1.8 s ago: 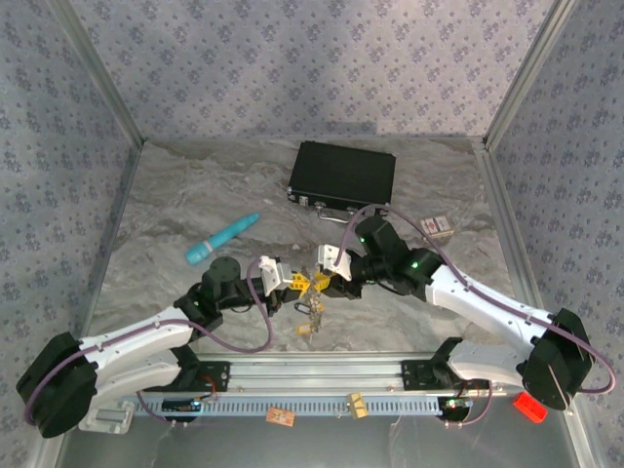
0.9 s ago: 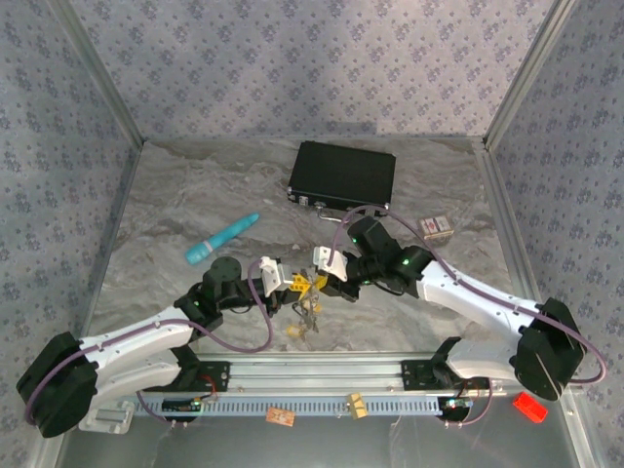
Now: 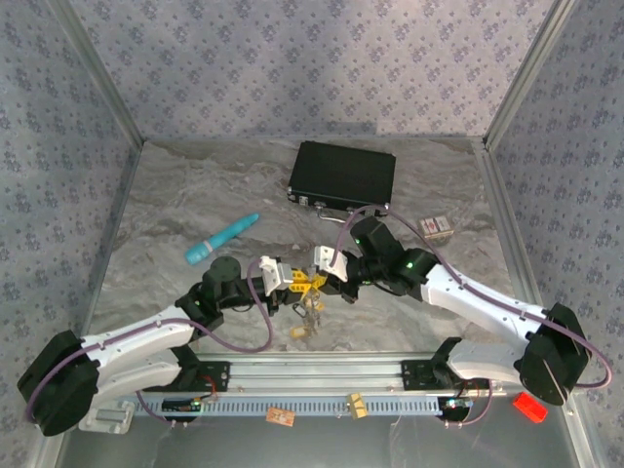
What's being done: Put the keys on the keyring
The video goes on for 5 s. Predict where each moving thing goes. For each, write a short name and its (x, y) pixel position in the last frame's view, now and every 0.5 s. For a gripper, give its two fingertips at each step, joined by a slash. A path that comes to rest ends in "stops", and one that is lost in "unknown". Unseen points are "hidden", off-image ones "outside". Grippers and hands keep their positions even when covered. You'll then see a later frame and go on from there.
robot's left gripper: (310, 281)/(312, 286) (310, 282)/(311, 287) (310, 285)/(310, 285) (310, 284)/(310, 284) (311, 284)/(311, 284) (312, 285)/(312, 285) (311, 285)/(311, 285) (310, 278)/(310, 278) (306, 271)/(306, 271) stops
robot's right gripper: (311, 286)/(311, 285) (310, 284)/(310, 284) (314, 286)/(314, 277) (315, 286)/(315, 278) (312, 285)/(312, 284) (318, 288)/(319, 278) (315, 299)/(315, 285) (307, 299)/(308, 285) (309, 282)/(310, 279) (306, 281)/(307, 274) (308, 271)/(308, 270)

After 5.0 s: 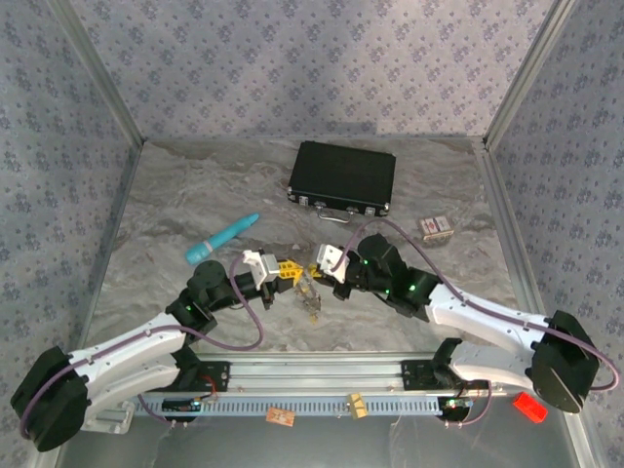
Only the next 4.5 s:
metal keyring disc with tagged keys: (307, 290) (309, 293) (307, 295) (311, 295) (310, 290) (279, 290) (287, 291) (307, 291) stops
robot's left gripper: (302, 269)/(302, 269) (304, 273)/(304, 273) (304, 275)/(304, 275) (303, 277)/(304, 280) (256, 232)/(287, 255) (166, 251)/(201, 235) (165, 256)/(200, 239) (167, 250)/(203, 237) (161, 246)/(197, 237) (174, 236)/(208, 232)
robot's right gripper: (308, 271)/(308, 270) (311, 271)/(311, 270) (310, 277)/(310, 277) (311, 274)/(311, 274) (310, 266)/(310, 266) (273, 272)/(273, 271) (322, 270)/(322, 269) (351, 263)/(355, 252) (414, 234)/(426, 231) (416, 227)/(427, 225)

